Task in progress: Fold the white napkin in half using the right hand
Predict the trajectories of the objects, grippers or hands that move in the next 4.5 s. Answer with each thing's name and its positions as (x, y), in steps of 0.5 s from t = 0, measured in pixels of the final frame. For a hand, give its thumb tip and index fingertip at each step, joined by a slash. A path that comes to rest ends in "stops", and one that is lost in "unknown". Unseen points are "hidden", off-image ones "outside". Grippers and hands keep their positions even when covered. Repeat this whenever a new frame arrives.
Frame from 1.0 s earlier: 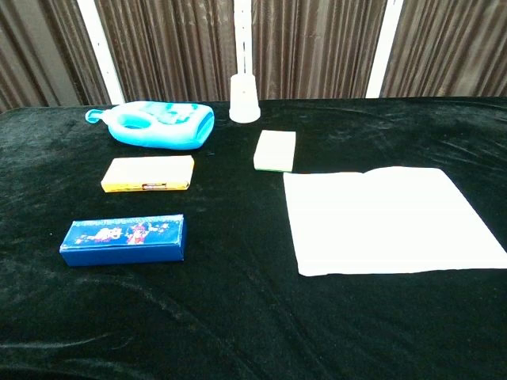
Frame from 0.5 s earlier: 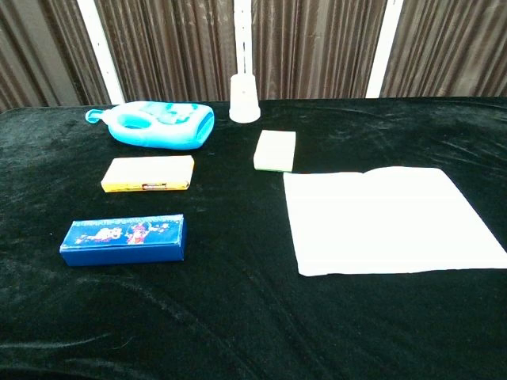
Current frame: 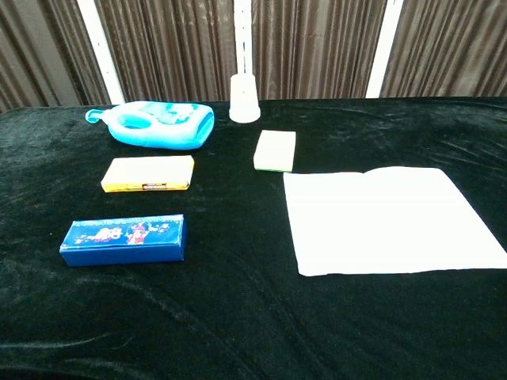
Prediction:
white napkin: (390, 222) (390, 222) (390, 222) (390, 222) (390, 222) (390, 222) (394, 212) (399, 204) (422, 190) (443, 206)
right robot hand: outside (457, 252)/(403, 151) (360, 269)/(326, 170) (328, 276)/(305, 187) (325, 278)/(305, 195) (328, 280)/(312, 201) (333, 248)/(318, 186) (345, 219)/(336, 164) (412, 204)/(399, 129) outside

